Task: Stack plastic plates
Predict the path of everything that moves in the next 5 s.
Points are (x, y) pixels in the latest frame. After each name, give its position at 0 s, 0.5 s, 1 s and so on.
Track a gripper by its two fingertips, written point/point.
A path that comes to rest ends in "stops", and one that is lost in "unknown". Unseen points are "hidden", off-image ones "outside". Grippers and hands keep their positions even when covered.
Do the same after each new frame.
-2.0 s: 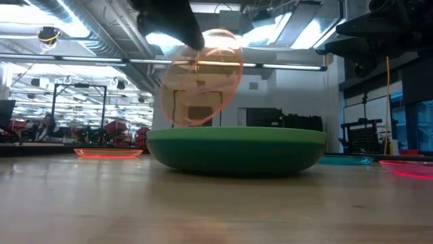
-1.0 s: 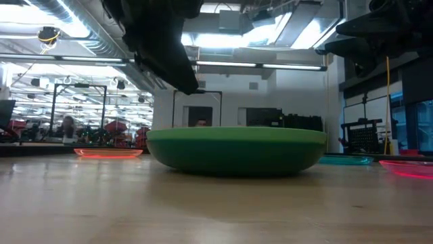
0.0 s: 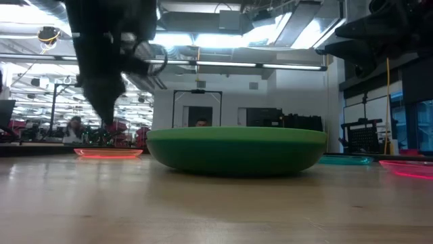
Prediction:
translucent orange plate: (108, 153) (109, 153) (111, 153) (122, 148) (174, 122) (216, 87) (223, 112) hidden hidden hidden hidden
robot's left gripper: (109, 123)/(110, 127) (100, 151)/(99, 156) (99, 156)/(99, 158) (118, 151)/(118, 151) (171, 110)/(171, 110) (207, 68)/(207, 67) (209, 93)/(209, 93) (210, 88)/(210, 85) (221, 60)/(220, 54) (198, 69)/(199, 66) (207, 70)/(210, 69)
robot's right gripper: (339, 32)/(330, 48) (335, 38)/(328, 52) (334, 40)/(327, 53) (334, 39)/(327, 53) (334, 39)/(327, 53) (334, 39)/(327, 53) (334, 39)/(327, 53) (334, 39)/(327, 53) (328, 48)/(326, 59) (298, 89)/(303, 94) (268, 130)/(276, 133)

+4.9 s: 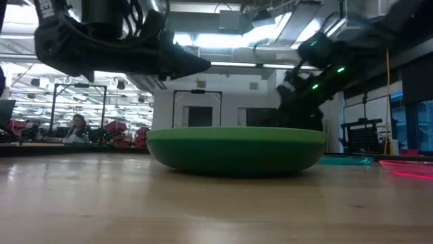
translucent green plate: hidden hidden hidden hidden (225, 105) (223, 103) (224, 123) hidden hidden hidden hidden
robot's left gripper: (208, 67)/(211, 65) (186, 87)/(188, 86) (181, 80)/(184, 80) (182, 80)/(185, 80) (182, 80)/(184, 80) (177, 82)/(180, 83) (177, 82)/(180, 82) (181, 80)/(184, 79) stops
robot's right gripper: (274, 123)/(282, 126) (256, 154)/(265, 158) (258, 159)/(262, 160) (259, 145)/(259, 145) (246, 101)/(246, 101) (240, 97)/(240, 98) (237, 112)/(237, 113) (260, 110)/(265, 114) (323, 153)/(328, 148) (324, 168)/(327, 165) (323, 166)/(323, 165)

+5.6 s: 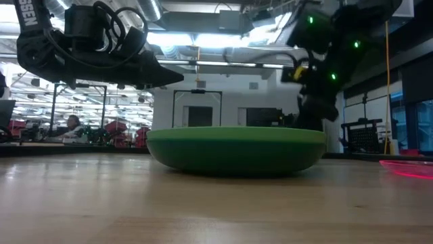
translucent teal plate: hidden (246, 101) (234, 107) (232, 113) hidden hidden hidden hidden hidden hidden hidden
translucent pink plate: (422, 169) (422, 169) (422, 169) (422, 169) (422, 169) (422, 169) (422, 169) (422, 169) (416, 168) (399, 164) (389, 148)
robot's right gripper: (295, 135)/(295, 135) (259, 89)/(259, 89) (252, 89)/(252, 89) (252, 97)/(251, 100) (287, 77)/(279, 86) (374, 117)/(370, 119) (396, 150)/(393, 151) (411, 167)/(404, 168) (407, 174)/(404, 174) (385, 158)/(385, 158) (376, 135)/(376, 135)

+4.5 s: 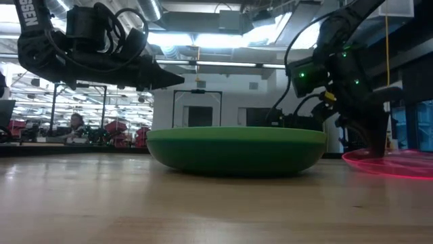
translucent pink plate: (399, 164) (389, 148) (365, 111) (307, 76) (240, 87) hidden hidden hidden hidden hidden hidden
robot's left gripper: (182, 81)/(185, 81) (182, 80)/(185, 79) (182, 79)/(185, 79) (182, 79)/(185, 79) (182, 80)/(185, 79) (182, 80)/(185, 80) (182, 80)/(185, 80) (176, 71)/(177, 69) (145, 80)/(145, 78) (127, 83)/(127, 83) (113, 75)/(113, 75)
robot's right gripper: (385, 158)/(385, 158) (376, 135)/(376, 135) (360, 109)/(360, 109) (314, 84)/(314, 84) (264, 92)/(264, 92) (253, 112)/(253, 114) (262, 101)/(262, 108) (271, 92)/(271, 97) (293, 88)/(293, 92) (312, 86)/(312, 86) (327, 89)/(327, 89)

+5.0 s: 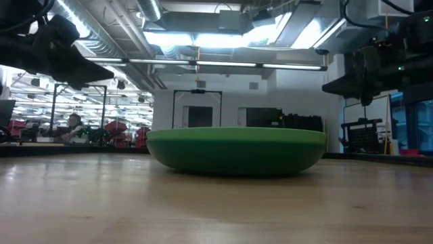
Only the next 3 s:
robot's left gripper: (113, 75)/(113, 75) (113, 67)/(113, 66) (111, 63)/(111, 63) (114, 63)/(114, 63) stops
robot's right gripper: (327, 89)/(327, 89) (334, 90)/(334, 90) (338, 85)/(338, 85) stops

